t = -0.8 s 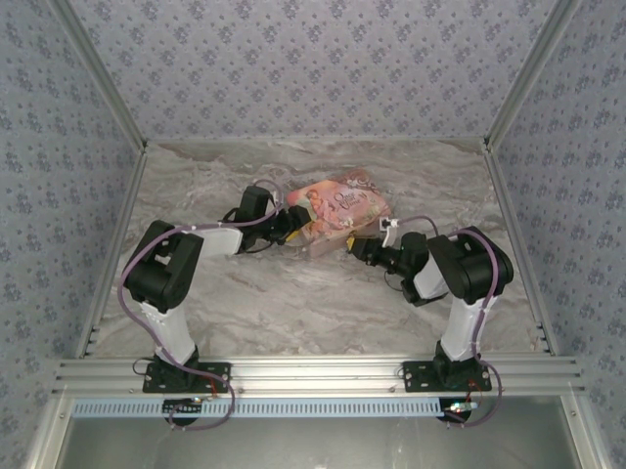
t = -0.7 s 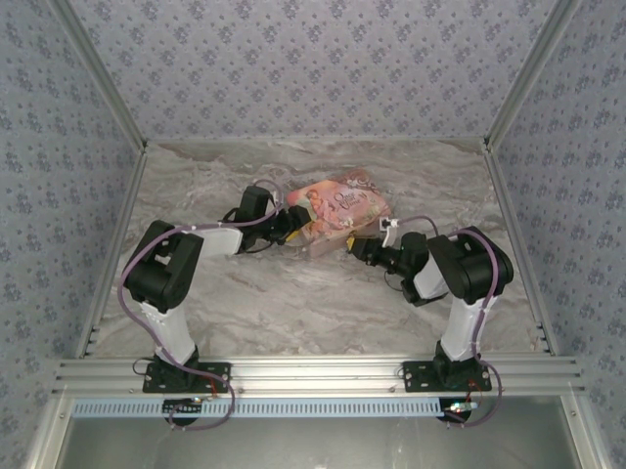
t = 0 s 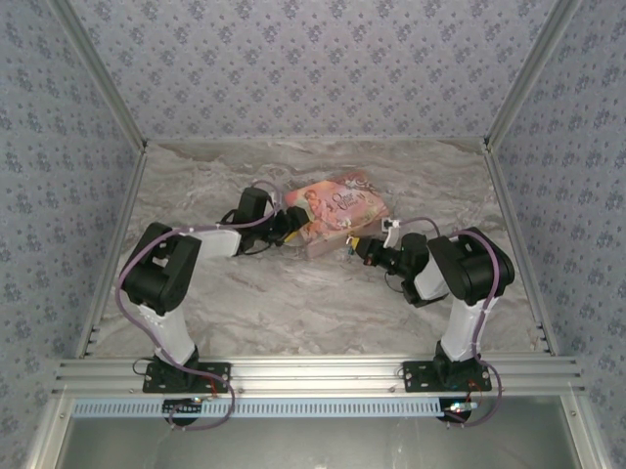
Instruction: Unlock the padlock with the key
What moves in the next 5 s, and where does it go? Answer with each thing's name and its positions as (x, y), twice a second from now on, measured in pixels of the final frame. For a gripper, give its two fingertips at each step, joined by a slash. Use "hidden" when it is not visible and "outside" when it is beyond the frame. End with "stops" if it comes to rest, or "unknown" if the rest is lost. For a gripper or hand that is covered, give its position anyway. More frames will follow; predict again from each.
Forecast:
pink illustrated box: (335, 212) (334, 213) (332, 213) (323, 212) (318, 211) stops
small blue padlock: (350, 245) (358, 242) (368, 227) (374, 232) (374, 257) (363, 292) (359, 296) stops
small silver key: (349, 253) (356, 251) (365, 235) (372, 240) (374, 265) (363, 300) (357, 304) stops
robot's left gripper: (297, 233)/(309, 221) (298, 241)/(311, 230) (299, 244)/(312, 232) (285, 241)/(298, 228) (262, 217)/(280, 205) (227, 200)/(251, 188) (220, 208)/(245, 196) (187, 207)/(219, 195) (161, 233)/(197, 222) (174, 241)/(209, 235) (182, 229)/(217, 226)
robot's right gripper: (354, 239)/(354, 239) (363, 234)/(363, 234) (374, 219)/(374, 219) (384, 224)/(384, 224) (379, 245)/(379, 245) (361, 286)/(361, 286) (353, 282)/(362, 284) (395, 234)/(419, 239) (434, 238)/(467, 250) (426, 233)/(460, 240) (414, 231)/(447, 232)

